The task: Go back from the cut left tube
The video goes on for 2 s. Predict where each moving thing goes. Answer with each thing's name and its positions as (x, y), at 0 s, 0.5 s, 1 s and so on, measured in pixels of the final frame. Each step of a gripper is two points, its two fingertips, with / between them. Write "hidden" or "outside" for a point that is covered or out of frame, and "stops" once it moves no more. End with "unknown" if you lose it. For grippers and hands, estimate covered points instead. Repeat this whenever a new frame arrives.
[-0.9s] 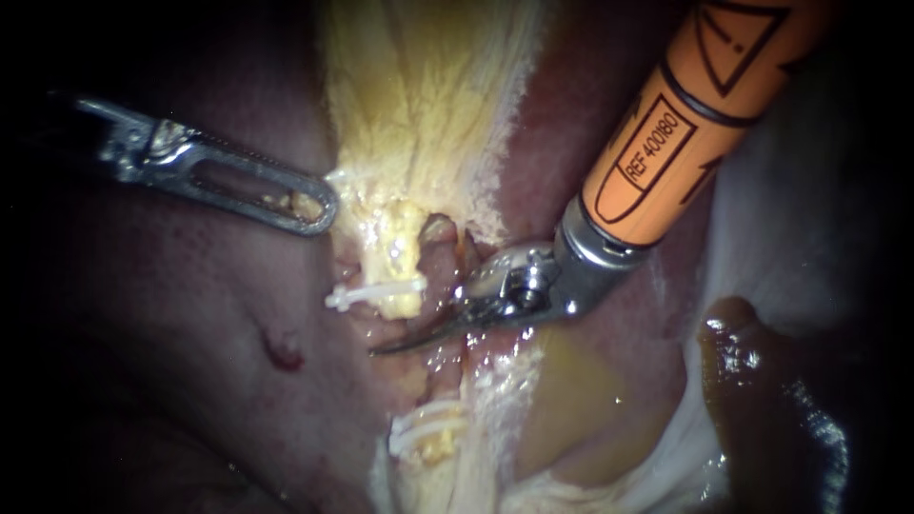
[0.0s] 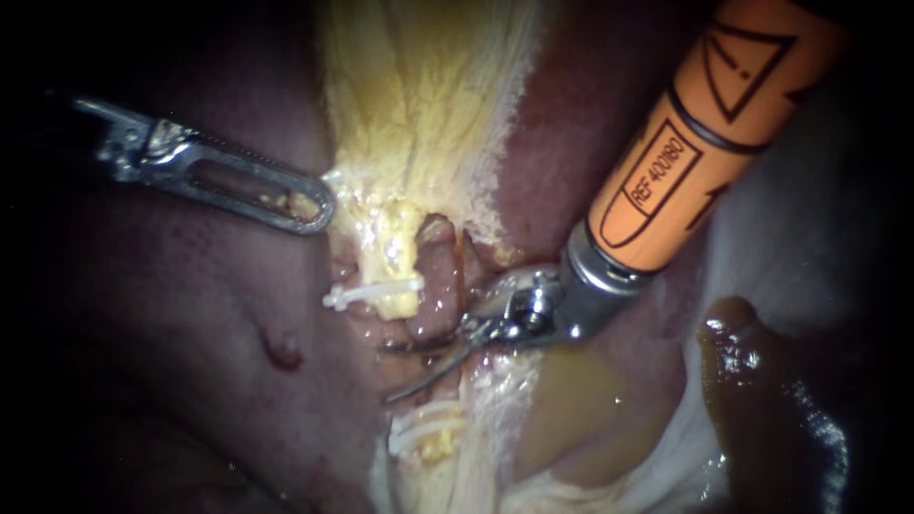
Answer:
yellow gallbladder with clipped duct: (420, 126) (420, 126) (420, 126) (434, 126) (446, 126)
left gripper (fenestrated forceps): (333, 207)/(328, 218) (330, 207)/(326, 218) (330, 206)/(326, 217) (366, 212)/(362, 224) (403, 222)/(399, 234)
right gripper (curved scissors): (378, 348)/(384, 401) (487, 278)/(496, 357) (549, 267)/(561, 347) (566, 265)/(579, 347) (570, 261)/(586, 344)

